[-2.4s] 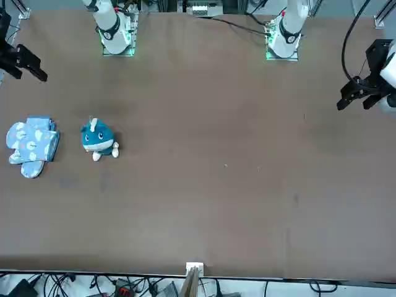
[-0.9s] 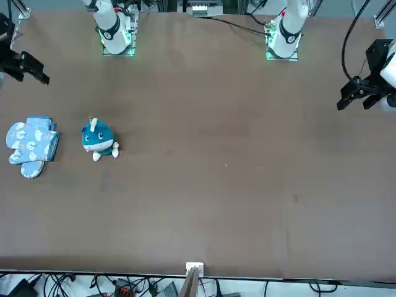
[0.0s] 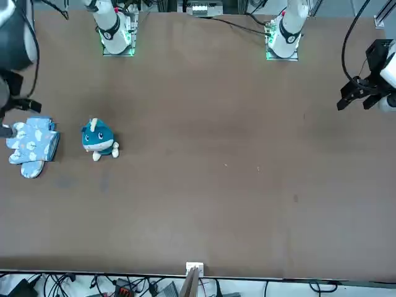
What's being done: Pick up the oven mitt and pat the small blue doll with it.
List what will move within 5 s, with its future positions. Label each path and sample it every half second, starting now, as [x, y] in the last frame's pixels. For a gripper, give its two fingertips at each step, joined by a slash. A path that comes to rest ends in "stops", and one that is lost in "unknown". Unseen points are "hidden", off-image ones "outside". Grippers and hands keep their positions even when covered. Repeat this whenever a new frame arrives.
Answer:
blue patterned oven mitt: [32, 143] [32, 143] [32, 143] [32, 143] [32, 143] [32, 143] [32, 143] [32, 143] [31, 144] [29, 145] [24, 143]
left gripper: [41, 109]/[17, 106] [49, 132]/[28, 130] [57, 144]/[38, 142] [58, 140]/[41, 138] [59, 140]/[43, 139] [63, 143]/[50, 143] [62, 144]/[52, 144] [60, 145]/[54, 145] [56, 146]/[51, 146] [51, 147]/[47, 147] [33, 138]/[30, 139]

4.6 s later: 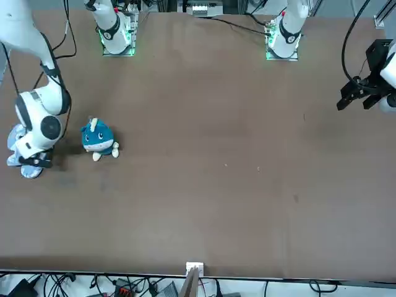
blue patterned oven mitt: [29, 145] [22, 142] [20, 136] [25, 126] [30, 116] [55, 125] [64, 142] [60, 152] [52, 139] [67, 134] [79, 140]
left gripper: [50, 147]/[46, 147] [28, 135]/[24, 136] [17, 124]/[14, 126] [19, 116]/[15, 118] [20, 107]/[17, 110] [48, 120]/[45, 123] [56, 135]/[53, 138] [51, 144]/[49, 147] [45, 134]/[42, 137] [63, 134]/[61, 137] [77, 142]/[75, 145]

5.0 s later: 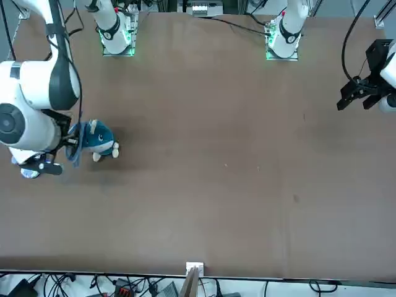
blue patterned oven mitt: [79, 140] [63, 158] [67, 151] [72, 144] [63, 141] [42, 143] [22, 145] [8, 138] [0, 131] [1, 131] [6, 132]
left gripper: [77, 142]/[75, 145] [56, 152]/[53, 155] [61, 148]/[58, 151] [66, 145]/[64, 148] [58, 142]/[55, 145] [36, 141]/[33, 144] [14, 139]/[11, 143] outside outside outside [26, 128]/[22, 129]

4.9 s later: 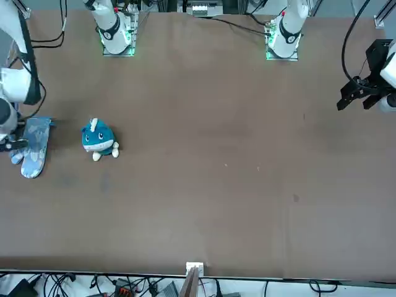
blue patterned oven mitt: [3, 131] [13, 133] [23, 135] [31, 137] stops
left gripper: [23, 127]/[19, 128] [35, 132]/[30, 132] [48, 136]/[40, 137] [55, 143]/[43, 143] [49, 149]/[27, 150] [43, 144]/[17, 146] [37, 130]/[10, 132] [40, 109]/[13, 111] [44, 100]/[16, 103] [46, 96]/[19, 98] [47, 93]/[20, 96]

